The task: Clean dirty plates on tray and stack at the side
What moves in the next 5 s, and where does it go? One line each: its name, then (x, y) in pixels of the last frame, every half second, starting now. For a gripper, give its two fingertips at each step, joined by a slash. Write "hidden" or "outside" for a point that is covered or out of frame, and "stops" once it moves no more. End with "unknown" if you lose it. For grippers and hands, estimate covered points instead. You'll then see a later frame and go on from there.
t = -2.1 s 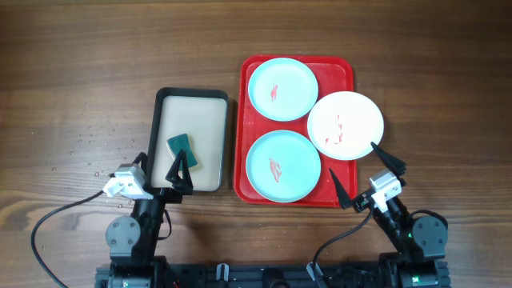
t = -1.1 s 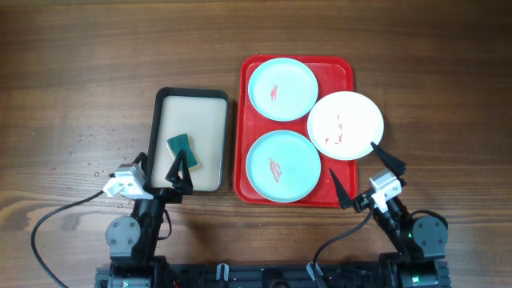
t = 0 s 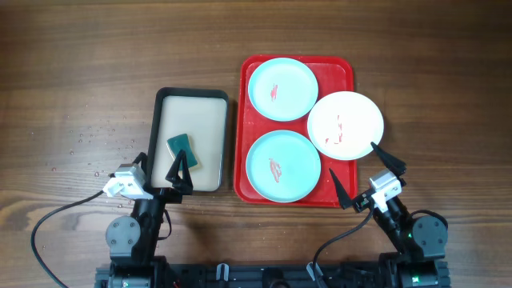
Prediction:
robot's left gripper: (146, 153)/(182, 151) (146, 153)/(182, 151) (147, 153)/(182, 151) (147, 153)/(182, 151) (146, 153)/(182, 151) (147, 153)/(182, 151) (147, 153)/(182, 151) (149, 135)/(186, 135) (156, 156)/(190, 136) (189, 163)/(189, 163) (178, 149)/(190, 143)
robot's right gripper: (331, 168)/(370, 144) (331, 168)/(370, 144) (331, 168)/(370, 144) (331, 168)/(370, 144) (331, 168)/(370, 144) (331, 168)/(370, 144) (331, 168)/(370, 144) (329, 178)/(361, 143) (317, 144)/(343, 145) stops

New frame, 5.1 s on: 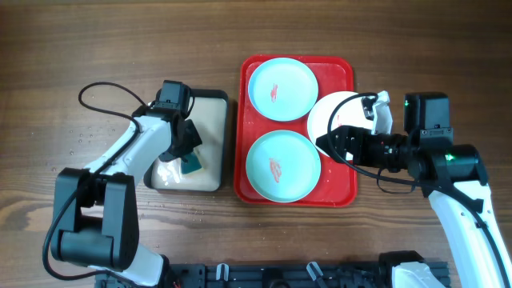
green and yellow sponge: (188, 158) (187, 155) (186, 152) (223, 136) (266, 142) (295, 152) (285, 162) (274, 172) (236, 156) (189, 149) (180, 161)
mint green plate: (283, 166) (283, 166) (283, 166) (283, 166) (283, 159) (283, 157) (282, 159) (281, 160) (280, 161) (286, 156) (300, 143)
robot's left gripper: (184, 148)/(184, 148) (185, 158)/(192, 155) (188, 151)/(188, 151) (222, 135)/(222, 135) (271, 161)/(271, 161) (296, 155)/(297, 155) (254, 150)/(254, 150) (295, 174)/(295, 174) (248, 155)/(248, 155) (177, 152)/(178, 152) (164, 146)/(198, 126)
robot's right gripper: (318, 142)/(344, 145) (324, 159)/(345, 163) (325, 163)/(343, 168) (317, 165)/(319, 165) (316, 164)/(316, 164) (316, 165)/(316, 165) (314, 166)/(315, 166) (316, 167)/(316, 168) (315, 168)/(315, 168) (323, 166)/(324, 167) (339, 138)/(340, 138)

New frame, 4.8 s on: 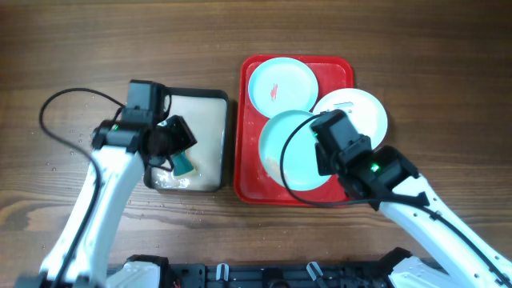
mint green plate: (296, 150) (305, 131) (310, 125) (306, 122) (309, 123) (384, 130) (434, 136) stops
white plate: (349, 122) (349, 122) (349, 122) (349, 122) (349, 122) (349, 122) (349, 122) (340, 126) (302, 142) (286, 161) (286, 161)
robot's left gripper: (173, 148)/(192, 136) (164, 146)/(198, 125) (164, 146)/(198, 125) (164, 146)/(198, 126) (164, 146)/(198, 126) (164, 146)/(198, 126) (164, 146)/(198, 126) (164, 146)/(198, 126) (164, 146)/(198, 126) (176, 172)/(195, 160) (176, 160)/(195, 150)
robot's right gripper: (336, 145)/(336, 145) (340, 129)/(340, 129) (341, 121)/(341, 121) (333, 118)/(333, 118) (326, 127)/(327, 127) (465, 134)/(465, 135) (426, 112)/(438, 123) (379, 124)/(380, 124) (327, 154)/(327, 154) (323, 144)/(332, 144) (325, 145)/(332, 145)

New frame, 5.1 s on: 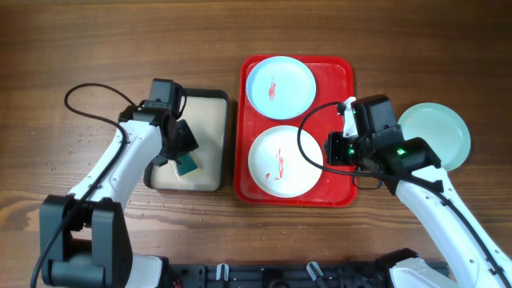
green and yellow sponge: (184, 161) (183, 163) (201, 153) (247, 135) (263, 155) (261, 160) (261, 140) (267, 147) (234, 156) (188, 153) (187, 156)
white plate: (286, 161) (286, 161) (286, 161) (282, 159) (274, 155) (272, 156) (276, 147) (275, 153) (279, 155) (300, 146) (297, 137)
light blue plate: (281, 88) (281, 88) (281, 88) (281, 87) (283, 84) (283, 83) (285, 78) (286, 78) (285, 79) (285, 83) (285, 83)
robot's left gripper: (171, 157)/(191, 147) (174, 141)/(193, 134) (185, 166)/(185, 166) (275, 144)/(275, 144) (251, 154)/(251, 154) (270, 166)/(270, 166) (257, 140)/(257, 140) (292, 157)/(292, 157) (243, 155)/(243, 155) (184, 152)/(184, 152) (166, 149)/(203, 134)
robot's right gripper: (325, 145)/(332, 145) (325, 147)/(332, 147) (327, 143)/(337, 143) (311, 152)/(311, 152) (308, 154)/(308, 154) (307, 155)/(307, 156) (309, 155)/(310, 155) (310, 156)/(310, 156) (307, 157)/(307, 157) (334, 148)/(334, 148) (346, 125)/(346, 125)

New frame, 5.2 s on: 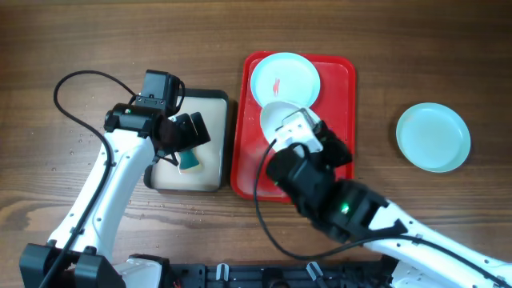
green and yellow sponge: (188, 158) (188, 158) (188, 158) (188, 158) (188, 158) (188, 158) (188, 158) (189, 157) (187, 155) (205, 141) (222, 126)
white plate: (294, 132) (296, 125) (298, 132) (366, 136) (434, 134) stops
light blue plate: (285, 83) (285, 83) (285, 83) (285, 83) (285, 83) (283, 86) (299, 115) (288, 154) stops
robot's left gripper: (166, 149)/(203, 134) (166, 149)/(203, 134) (166, 149)/(203, 134) (166, 150)/(203, 135) (166, 149)/(203, 134) (166, 149)/(203, 134) (166, 149)/(203, 134) (178, 160)/(195, 151) (175, 147)/(190, 138) (168, 154)/(195, 139) (188, 165)/(188, 165)
robot's right gripper: (322, 122)/(323, 122) (320, 118)/(320, 118) (321, 116)/(321, 116) (427, 128)/(428, 128) (432, 122)/(441, 135) (311, 77)/(326, 76) (337, 118)/(338, 118) (325, 124)/(336, 124) (329, 115)/(340, 114) (333, 119)/(345, 119) (332, 125)/(346, 126)

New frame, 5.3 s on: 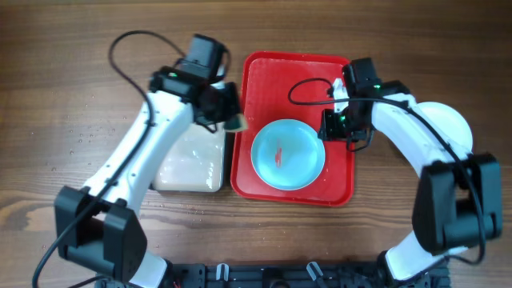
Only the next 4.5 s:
green and yellow sponge: (233, 118) (284, 142) (282, 146) (235, 144) (185, 136) (184, 150) stops
light blue plate: (288, 154) (287, 150) (284, 145) (285, 145) (292, 136) (303, 102) (305, 102) (306, 100) (344, 110) (408, 129)
robot's left gripper: (231, 111)/(231, 111) (267, 146)/(267, 146) (288, 159)/(288, 159) (250, 145)/(250, 145) (181, 136)/(183, 135) (169, 143)/(203, 124) stops
robot's right gripper: (320, 134)/(332, 135) (318, 149)/(318, 149) (317, 149)/(317, 150) (316, 150)/(316, 150) (333, 127)/(334, 127) (335, 101)/(335, 101) (329, 101)/(329, 101) (329, 100)/(330, 100) (341, 103)/(341, 103) (473, 145)/(474, 145)

